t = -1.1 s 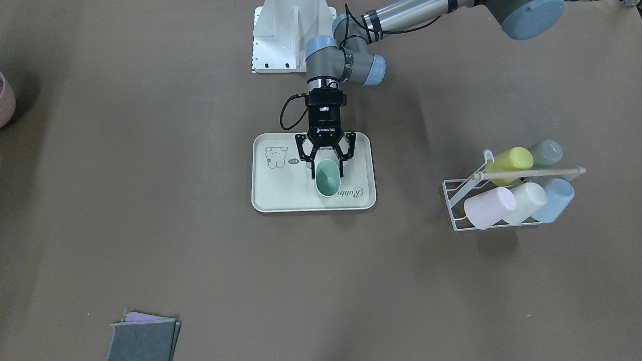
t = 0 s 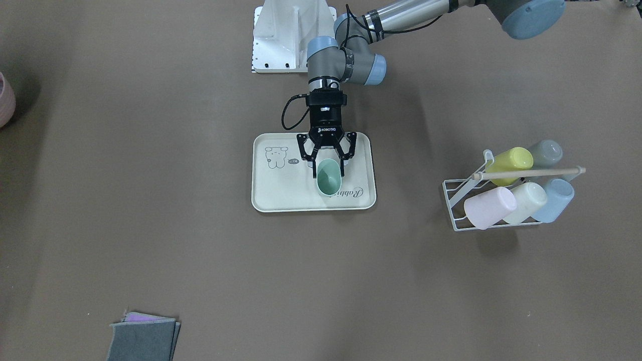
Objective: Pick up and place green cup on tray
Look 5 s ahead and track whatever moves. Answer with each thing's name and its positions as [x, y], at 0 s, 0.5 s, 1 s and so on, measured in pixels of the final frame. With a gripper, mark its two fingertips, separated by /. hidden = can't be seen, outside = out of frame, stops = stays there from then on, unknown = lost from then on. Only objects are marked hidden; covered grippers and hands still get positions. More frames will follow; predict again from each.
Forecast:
robot's left gripper: [341, 176]/[315, 177] [346, 172]/[310, 173] [351, 166]/[313, 166] [373, 147]/[333, 144] [424, 131]/[381, 127] [473, 139]/[429, 132] [572, 163]/[523, 157] outside/[636, 175] outside outside outside/[635, 165]

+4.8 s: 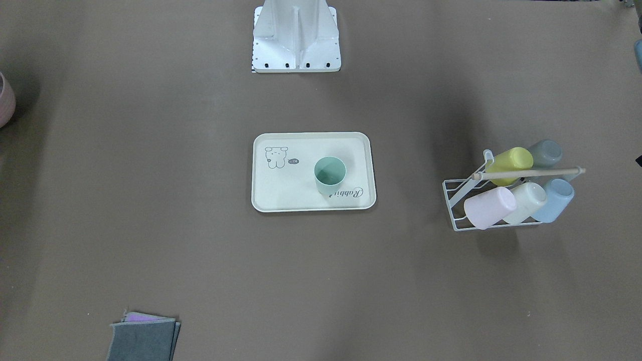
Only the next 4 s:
robot's left gripper: outside/[640, 165] outside/[632, 163] outside outside outside outside outside outside outside

